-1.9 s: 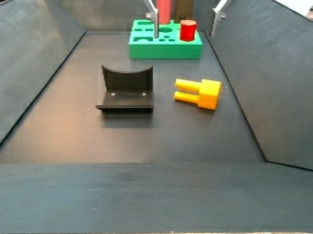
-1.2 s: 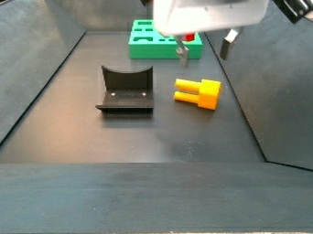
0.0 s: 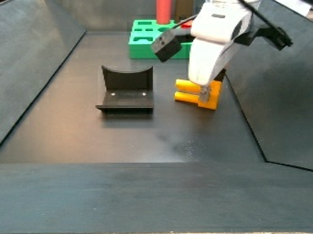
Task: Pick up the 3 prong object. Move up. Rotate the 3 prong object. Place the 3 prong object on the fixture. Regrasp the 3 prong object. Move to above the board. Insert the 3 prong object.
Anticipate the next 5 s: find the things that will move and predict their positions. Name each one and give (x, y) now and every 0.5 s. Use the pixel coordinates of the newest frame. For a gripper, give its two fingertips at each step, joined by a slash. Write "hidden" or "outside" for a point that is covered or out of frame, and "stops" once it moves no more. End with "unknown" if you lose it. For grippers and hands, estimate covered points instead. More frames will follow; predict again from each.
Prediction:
yellow three-prong object: (201, 94) (201, 94) (201, 94) (202, 91) (202, 86) (203, 80) (203, 75) (203, 71) (203, 68) (204, 65) (205, 65)
gripper: (204, 100)/(216, 83) (200, 103)/(211, 85) (199, 111)/(210, 93) (202, 105)/(208, 97) (201, 105)/(207, 97) (201, 100)/(207, 92) (202, 86)/(208, 78) (197, 81)/(205, 74) (195, 80)/(208, 75) (193, 78)/(210, 76) (193, 77)/(211, 78)

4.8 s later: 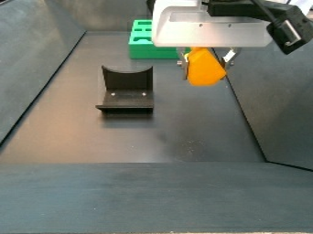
yellow three-prong object: (205, 65) (205, 65) (205, 64) (206, 64) (209, 64) (213, 64) (214, 65) (214, 67) (213, 68) (210, 74) (207, 84)
gripper: (193, 78)/(210, 77) (193, 76)/(211, 79) (194, 75)/(210, 80) (196, 73)/(208, 82) (198, 73)/(205, 82) (201, 73)/(202, 82) (204, 73)/(199, 82) (206, 74)/(196, 81) (209, 75)/(194, 79) (210, 77)/(192, 78) (210, 83)/(192, 83)

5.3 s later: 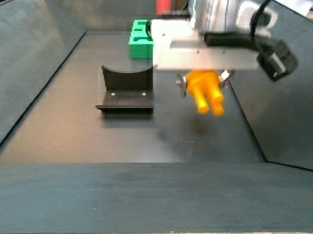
yellow three-prong object: (205, 89) (204, 95) (203, 100) (202, 104) stops
gripper: (207, 94)/(191, 94) (210, 108)/(182, 108) (215, 97)/(179, 97) (221, 76)/(182, 76) (221, 69)/(185, 75) (216, 67)/(189, 80) (210, 65)/(195, 83) (203, 64)/(203, 84) (197, 64)/(211, 85) (191, 65)/(217, 84) (187, 67)/(222, 81)

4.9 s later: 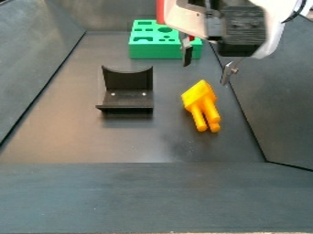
yellow three-prong object: (202, 104) (202, 104) (202, 104) (202, 104) (202, 104) (201, 105) (203, 94) (206, 79) (211, 52) (217, 25) (193, 18)
gripper: (187, 66)/(221, 82) (184, 69)/(224, 79) (183, 72)/(224, 75) (183, 78)/(223, 79) (181, 96)/(218, 97) (180, 109)/(214, 110) (189, 103)/(205, 104) (191, 85)/(208, 86) (195, 64)/(213, 65) (199, 35)/(220, 37) (177, 29)/(196, 30)

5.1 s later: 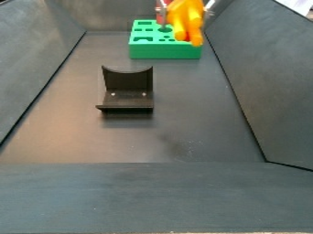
yellow three-prong object: (186, 18) (164, 17) (147, 18) (131, 20) (126, 27) (127, 39) (127, 70) (127, 81) stops
gripper: (173, 28)/(191, 30) (152, 27)/(170, 29) (134, 26)/(152, 28) (119, 23)/(138, 25) (116, 21)/(135, 22) (118, 37)/(136, 37) (118, 69)/(134, 68) (119, 78)/(134, 78) (108, 75)/(142, 75) (103, 51)/(141, 51) (101, 23)/(141, 22)

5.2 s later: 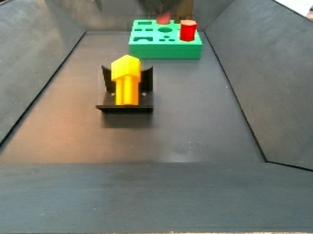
gripper: (102, 8)/(142, 7) (102, 8)/(143, 5) (102, 10)/(143, 6) (102, 10)/(144, 7) (102, 8)/(146, 6) (102, 6)/(146, 4) (107, 27)/(149, 24) (111, 57)/(149, 53) (112, 77)/(148, 74) (111, 80)/(146, 77) (118, 72)/(134, 70)

